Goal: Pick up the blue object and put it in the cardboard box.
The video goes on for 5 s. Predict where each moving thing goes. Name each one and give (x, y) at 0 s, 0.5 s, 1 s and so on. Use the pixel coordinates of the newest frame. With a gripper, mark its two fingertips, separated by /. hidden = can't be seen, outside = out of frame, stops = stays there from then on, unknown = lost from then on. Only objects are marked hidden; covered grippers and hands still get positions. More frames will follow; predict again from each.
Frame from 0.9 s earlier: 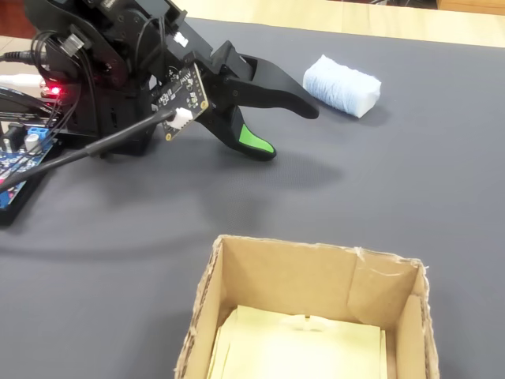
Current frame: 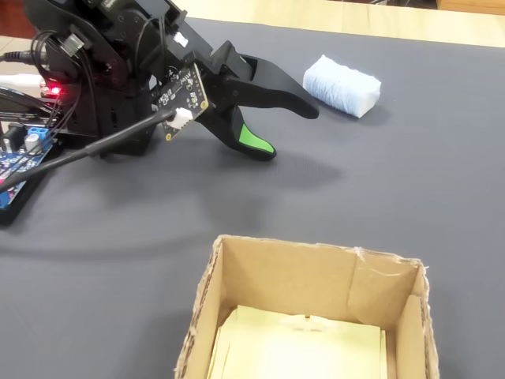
black robot gripper: (316, 114)/(273, 156) (316, 114)/(273, 156) (316, 114)/(273, 156) (316, 112)/(273, 155) (316, 87)/(279, 135) (306, 63)/(275, 115) (313, 46)/(280, 98) (343, 43)/(305, 88) (353, 68)/(317, 106) (355, 76)/(330, 105) (362, 76)/(334, 101)

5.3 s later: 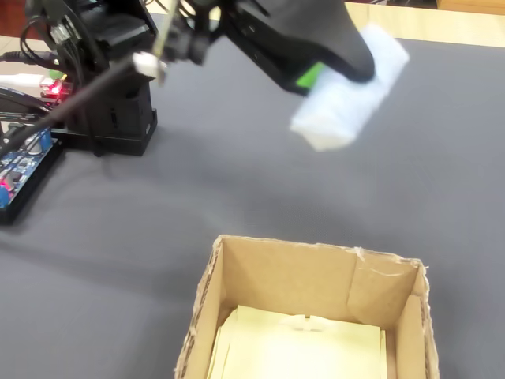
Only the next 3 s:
light blue yarn roll: (350, 88) (344, 189) (308, 273) (337, 345) (339, 354) stops
black robot gripper: (366, 77)/(337, 99) (357, 191)/(335, 184) (311, 264)/(297, 234) (325, 226)/(304, 208) (390, 98)/(352, 148) (349, 106)/(306, 155) (324, 111)/(279, 159)

